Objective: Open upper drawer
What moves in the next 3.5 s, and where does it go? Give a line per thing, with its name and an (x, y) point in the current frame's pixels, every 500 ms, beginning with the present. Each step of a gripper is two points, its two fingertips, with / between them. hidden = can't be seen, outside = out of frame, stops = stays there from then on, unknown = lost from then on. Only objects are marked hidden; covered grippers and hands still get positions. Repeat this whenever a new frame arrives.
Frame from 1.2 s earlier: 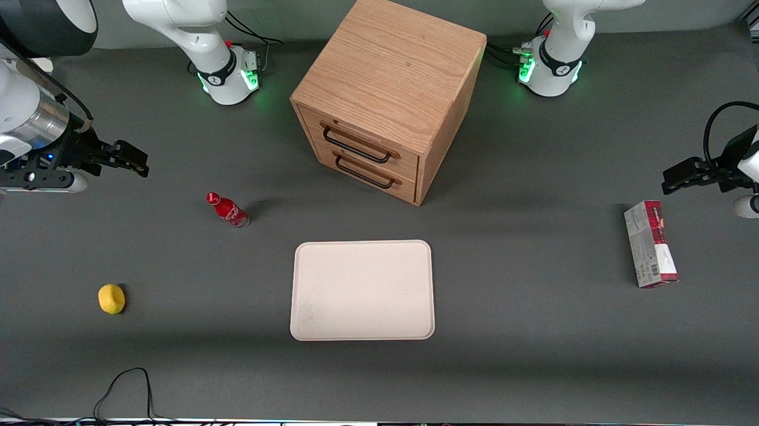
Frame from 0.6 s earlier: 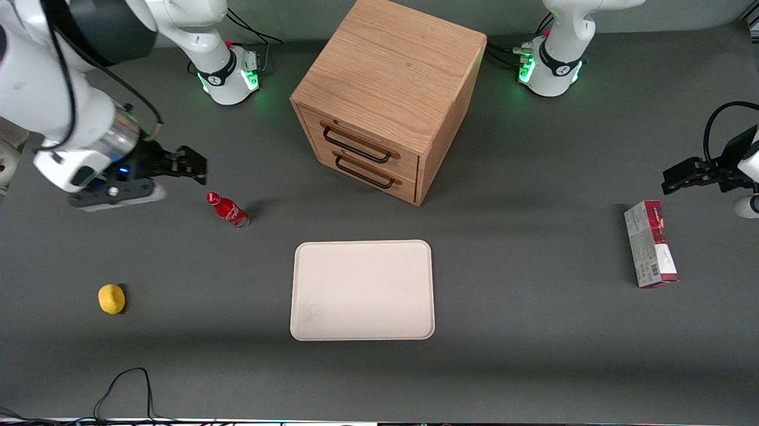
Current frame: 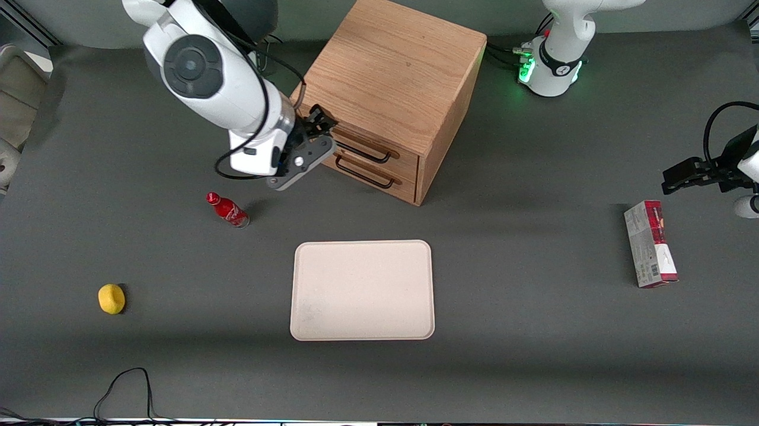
wooden upper drawer with black handle: (381, 111) (381, 111) (381, 111) (377, 118) (363, 142) (347, 167) (343, 174) (343, 174)
gripper: (295, 162)/(329, 135) (320, 174)/(345, 144) (336, 171)/(358, 142) (337, 181)/(359, 152) (315, 214)/(340, 185) (293, 242)/(320, 215) (273, 255)/(302, 228) (240, 283)/(274, 255)

